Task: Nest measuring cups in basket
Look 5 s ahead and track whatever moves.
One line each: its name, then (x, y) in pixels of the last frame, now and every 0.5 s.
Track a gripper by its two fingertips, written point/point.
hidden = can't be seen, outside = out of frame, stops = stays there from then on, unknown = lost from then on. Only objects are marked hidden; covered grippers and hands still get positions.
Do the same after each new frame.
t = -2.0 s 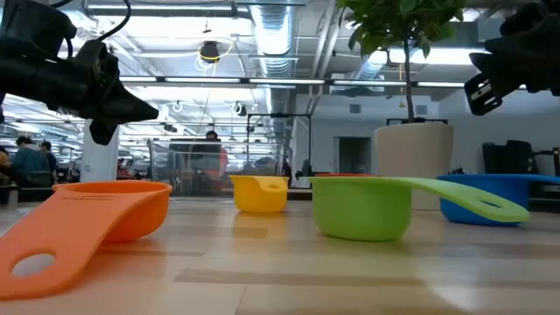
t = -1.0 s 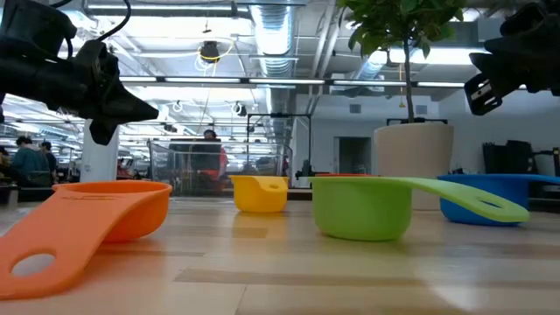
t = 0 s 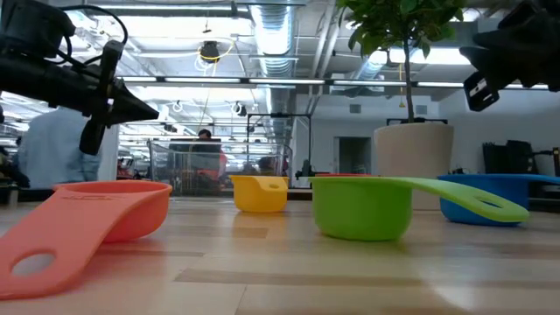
robot's left gripper: (158, 117)/(158, 117) (164, 66)/(164, 66) outside outside outside outside outside outside outside (175, 7)/(175, 7) outside
robot's right gripper: (475, 37)/(461, 51) outside/(451, 15) outside outside outside (253, 17)/(263, 30) (310, 131)/(322, 131) (304, 157)/(318, 154) (325, 184)/(343, 173) (326, 176)/(343, 165) (328, 182)/(344, 173)

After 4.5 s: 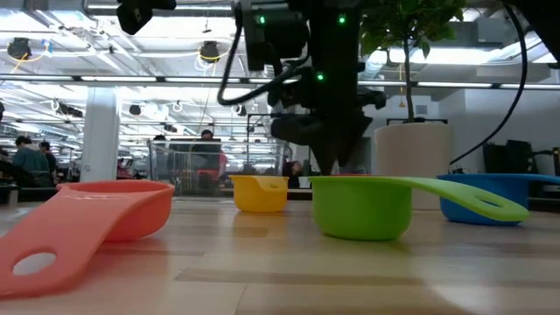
red measuring cup: (347, 190) (347, 190) (347, 190) (356, 189) (366, 188) (362, 161) (306, 91) (239, 45) (224, 38) (213, 24) (202, 16)
robot's left gripper: (175, 7)/(175, 7) outside outside outside outside outside outside (168, 3)/(168, 3) (145, 24)/(144, 20) (172, 40)/(168, 27) (173, 31)/(166, 20)
robot's right gripper: (326, 176)/(343, 165) (328, 182)/(344, 173) (328, 182)/(344, 173) (329, 182)/(342, 173) (340, 200)/(353, 191) (348, 191)/(349, 190) (273, 83)/(274, 84) (211, 43)/(212, 43) (193, 14)/(194, 15) (194, 11)/(195, 12) outside

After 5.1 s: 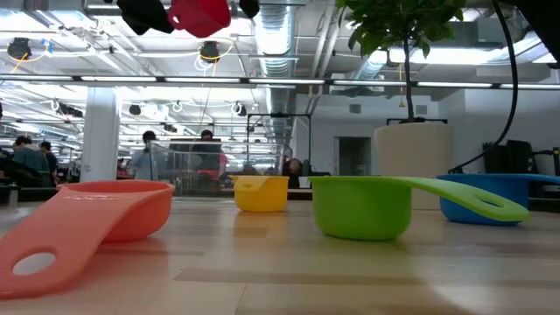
red measuring cup: (200, 15) (223, 53) (231, 79) (239, 103) (244, 122) (242, 135) (235, 149) (230, 161) (224, 173) (218, 186) (218, 186)
robot's left gripper: (172, 30)/(165, 19) (133, 28)/(125, 15) (132, 18)/(125, 5) (136, 24)/(130, 12) (143, 21)/(136, 8) (144, 19)/(137, 7) (143, 20)/(137, 7) (143, 19)/(136, 6) (142, 19)/(135, 6) stops
robot's right gripper: outside (196, 41)/(197, 42) (192, 89)/(193, 89) (216, 96)/(217, 96) (218, 121)/(219, 121) (216, 137)/(217, 137) (211, 147)/(217, 146) (209, 151)/(218, 150) (208, 152)/(223, 150) (172, 102)/(191, 110) (323, 19)/(337, 32)

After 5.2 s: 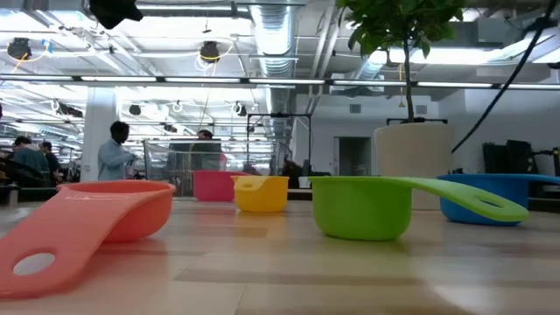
robot's left gripper: (142, 18)/(134, 4) (185, 7)/outside (220, 29)/(225, 14) (250, 72)/(265, 52) (204, 121)/(226, 112) (233, 127)/(260, 113) (230, 158)/(255, 149) (360, 46)/(375, 20) (439, 50)/(461, 25) (477, 97)/(500, 79) (464, 96)/(488, 79)
robot's right gripper: outside/(436, 3) (514, 123)/(523, 123) (488, 129)/(489, 130) (491, 90)/(491, 96) (488, 83)/(488, 89) (490, 85)/(490, 91) (494, 88)/(493, 94) (494, 94)/(493, 100) (500, 101)/(499, 106) (517, 105)/(515, 110) (529, 111)/(527, 117)

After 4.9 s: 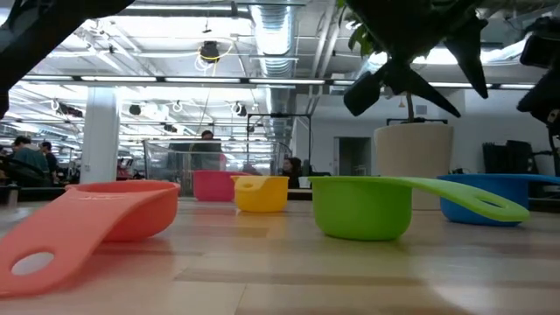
blue measuring cup: (488, 197) (488, 197) (479, 197) (463, 198) (439, 198) (434, 198) (379, 196) (352, 195) stops
robot's left gripper: (464, 108)/(487, 92) (419, 11)/outside (272, 13)/(278, 7) outside outside outside outside outside (276, 58)/(289, 52) (322, 126)/(344, 120) (336, 133)/(352, 130)
robot's right gripper: (521, 100)/(519, 106) (519, 95)/(515, 100) (502, 183)/(502, 184) (507, 196)/(507, 197) (469, 181)/(469, 182) (522, 203)/(520, 204) (402, 191)/(404, 194) (436, 140)/(438, 145) (515, 48)/(515, 55) (518, 55)/(518, 60) (517, 59)/(517, 64)

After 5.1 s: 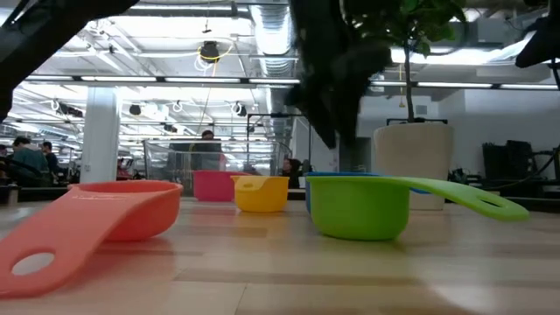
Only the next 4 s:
blue measuring cup: (352, 195) (352, 195) (352, 195) (354, 179) (286, 113) (234, 114) hidden hidden hidden
robot's left gripper: (337, 150)/(352, 149) (334, 163)/(342, 165) (335, 186)/(341, 190) (335, 201)/(337, 202) (292, 86)/(292, 86) (217, 123)/(217, 123) (220, 151)/(220, 151) (214, 155)/(217, 156) (235, 112)/(240, 110)

